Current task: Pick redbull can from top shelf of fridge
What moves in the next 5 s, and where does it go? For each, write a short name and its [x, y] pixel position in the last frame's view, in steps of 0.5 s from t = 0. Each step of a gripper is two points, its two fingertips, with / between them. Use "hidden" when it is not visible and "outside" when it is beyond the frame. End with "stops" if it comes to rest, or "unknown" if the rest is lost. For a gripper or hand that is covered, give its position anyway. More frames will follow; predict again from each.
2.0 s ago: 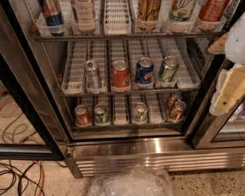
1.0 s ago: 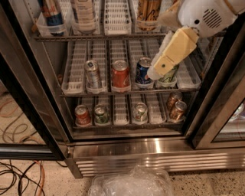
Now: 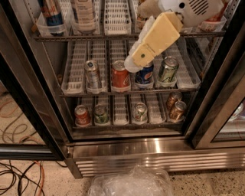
robot gripper with yellow fingers: [129, 69]/[138, 10] [91, 60]/[109, 2] [45, 57]/[86, 4] [11, 57]/[69, 8] [4, 55]/[59, 10] [0, 52]/[48, 11] [0, 44]/[31, 11] [0, 44]/[30, 11] [0, 44]/[40, 15] stops

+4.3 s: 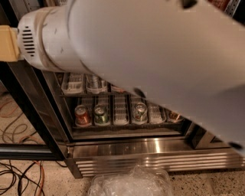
robot gripper with yellow fingers: [0, 44]/[40, 15] [0, 44]/[40, 15] [0, 45]/[47, 17] [5, 47]/[61, 21] [21, 49]/[84, 28] [17, 43]/[83, 23] [31, 33]/[99, 21] [44, 25]/[112, 20] [45, 24]/[113, 19] [33, 13]/[102, 10] [27, 9]/[98, 7]

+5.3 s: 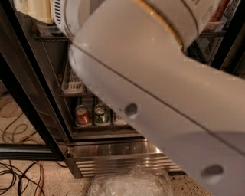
robot gripper with yellow fingers: [15, 2]/[88, 2] [4, 0]/[67, 0] [0, 0]/[59, 3] [0, 0]/[58, 6] [6, 3]/[67, 11] [16, 7]/[81, 17] [25, 11]/[95, 22] [22, 7]/[95, 16] [17, 7]/[90, 15] [13, 8]/[85, 14] [13, 6]/[83, 11]

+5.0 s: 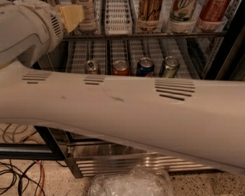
robot gripper with yellow fingers: [13, 6]/[83, 11] [14, 4]/[84, 9] [13, 2]/[82, 7] [12, 5]/[77, 9] [15, 9]/[76, 14] [18, 11]/[76, 15] [21, 11]/[75, 14] [25, 9]/[74, 12] [30, 9]/[71, 11] [37, 9]/[65, 9] [39, 7]/[61, 7]

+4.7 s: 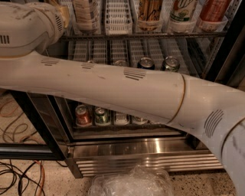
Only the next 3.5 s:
blue and silver Red Bull can: [51, 11] [49, 9] [47, 7] hidden hidden hidden hidden [22, 35]
robot gripper with yellow fingers: [40, 8]/[62, 8] [38, 7]/[61, 6] [37, 5]/[59, 4] [33, 2]/[56, 1] [30, 0]/[53, 0] [25, 4]/[50, 4] [14, 17]/[42, 15] [4, 41]/[37, 38]

